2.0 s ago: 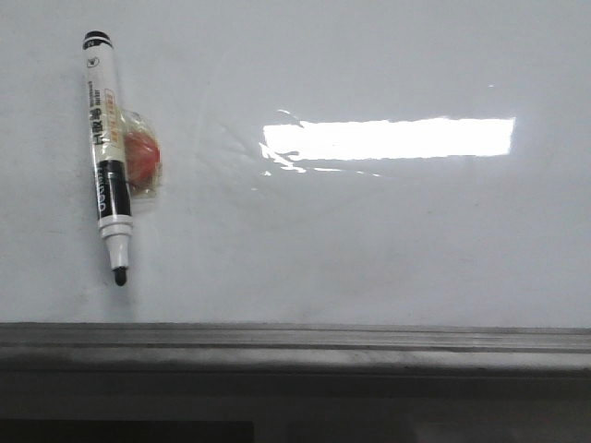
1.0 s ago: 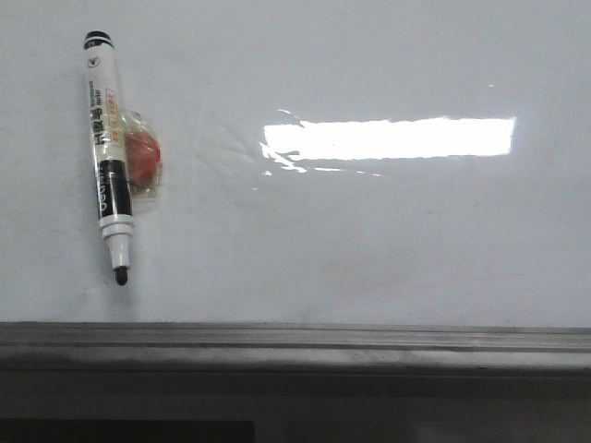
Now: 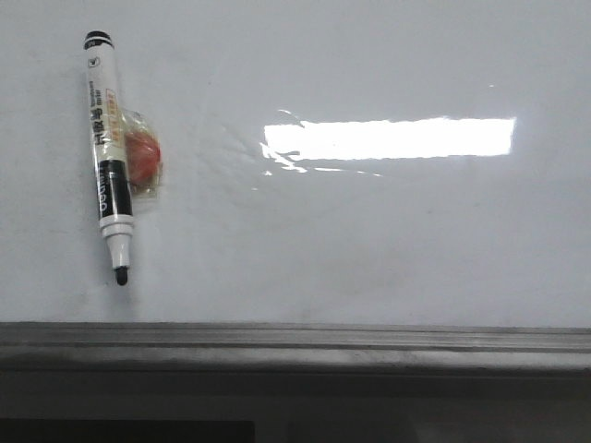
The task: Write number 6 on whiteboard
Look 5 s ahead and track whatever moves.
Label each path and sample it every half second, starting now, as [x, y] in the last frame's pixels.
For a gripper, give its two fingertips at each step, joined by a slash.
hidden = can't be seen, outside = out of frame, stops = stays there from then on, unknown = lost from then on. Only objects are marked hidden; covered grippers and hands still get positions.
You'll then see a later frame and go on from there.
black whiteboard marker with taped red magnet: [110, 155] [110, 155] [110, 155] [110, 155] [110, 155] [110, 155] [110, 155] [117, 151] [129, 145] [165, 158] [221, 182]
left gripper: outside outside outside outside outside outside [143, 159]/[125, 168] [146, 161]/[129, 165] [151, 164]/[135, 160] [181, 188]/[164, 172] [228, 226]/[209, 191]

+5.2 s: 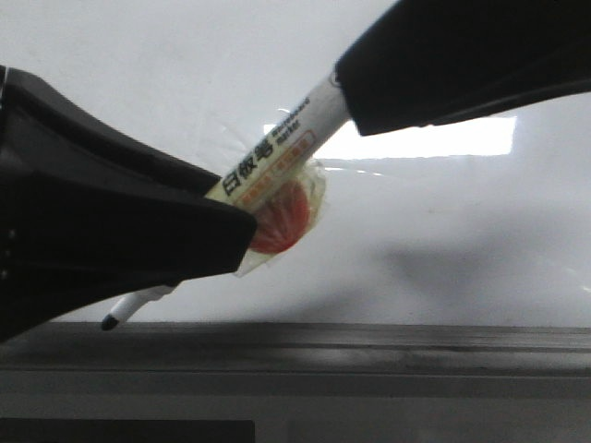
black whiteboard marker with taped red magnet: [244, 191] [231, 173] [231, 153] [251, 50] [255, 81] [260, 112] [264, 143] [210, 109] [156, 113] [150, 95] [115, 125]
left gripper: [247, 242]/[226, 198] [248, 216]/[220, 168] [246, 223]/[216, 175] outside outside outside outside outside [167, 221]/[148, 175] [177, 189]/[148, 158] [144, 197]/[118, 182]
right gripper: [350, 103]/[342, 78] [260, 103]/[268, 88] [263, 88]/[267, 74] [319, 9]/[282, 0] [311, 38]/[275, 28] [303, 68]/[269, 55] [295, 97]/[262, 83] [261, 54]/[213, 38] [226, 44]/[163, 28] [229, 35]/[134, 13] [256, 63]/[94, 34]

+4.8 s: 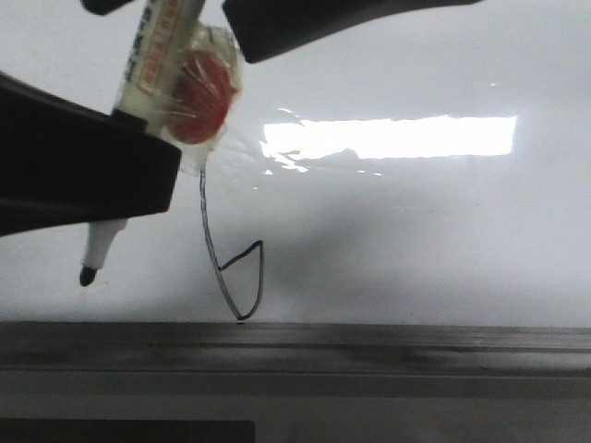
black whiteboard marker with taped red magnet: [147, 89] [68, 180] [81, 179] stops
left gripper: [175, 180]/[148, 152] [97, 223]/[74, 226] [108, 193]/[74, 211] [90, 118]/[37, 162] outside outside outside outside outside outside outside
right gripper: [238, 39]/[97, 5] [282, 100]/[90, 78] [279, 94]/[117, 73] [262, 65]/[207, 50] outside outside outside outside outside outside outside

